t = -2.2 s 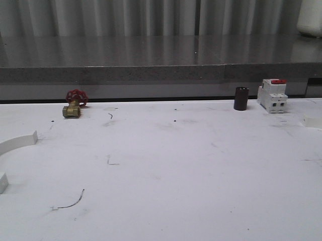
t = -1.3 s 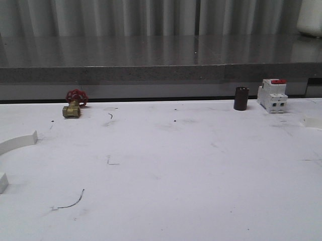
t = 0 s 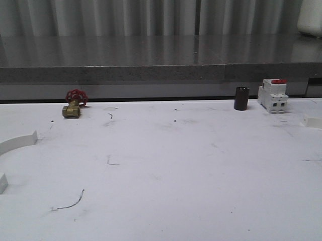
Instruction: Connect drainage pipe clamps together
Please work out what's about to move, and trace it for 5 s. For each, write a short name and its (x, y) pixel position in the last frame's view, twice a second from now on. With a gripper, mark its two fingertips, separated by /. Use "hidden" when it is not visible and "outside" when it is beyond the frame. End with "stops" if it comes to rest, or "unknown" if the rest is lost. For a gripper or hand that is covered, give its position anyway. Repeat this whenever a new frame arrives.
white half-ring pipe clamp: (9, 158) (9, 158) (9, 158) (9, 158) (9, 158) (9, 158) (9, 158) (8, 156) (47, 143) (107, 123) (127, 120)
robot's left gripper: outside outside outside outside outside outside outside outside outside (82, 108)/(91, 108) (107, 133)/(116, 133)

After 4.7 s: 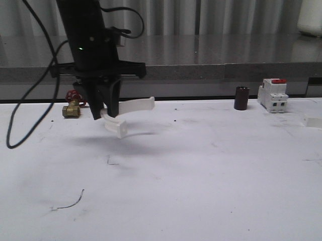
white half-ring pipe clamp: (126, 116) (128, 121) (131, 125) (138, 128) (140, 140) stops
robot's left gripper: (102, 120)/(111, 120) (108, 132)/(117, 132) (112, 129)/(121, 128) (122, 135)/(131, 135) (119, 145)/(138, 144) (95, 108)/(121, 113) (92, 34)/(101, 35) (4, 16)/(4, 16) outside outside outside

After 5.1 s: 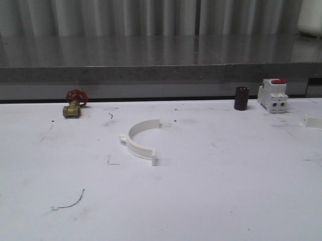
white half-ring pipe clamp: (320, 128) (320, 128) (320, 128) (320, 128) (320, 128) (320, 128) (320, 127) (319, 116) (276, 114) (208, 123) (192, 117)
robot's right gripper: outside outside outside outside outside outside outside outside (314, 116)/outside (220, 127)/(234, 128) (200, 123)/(213, 126)

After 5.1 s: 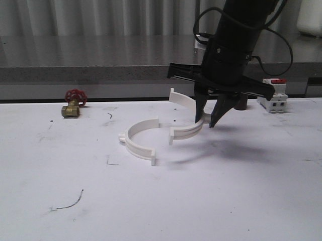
white half-ring pipe clamp: (190, 116) (181, 132) (178, 138) (177, 139) (176, 138) (176, 138) (176, 141) stops
robot's right gripper: (199, 123)/(212, 126) (190, 141)/(203, 145) (188, 143)/(201, 147) (188, 145)/(200, 148) (189, 144)/(201, 148) (189, 144)/(201, 148) (185, 144)/(201, 149) (178, 139)/(201, 148) (192, 103)/(213, 109) (262, 66)/(262, 66) outside

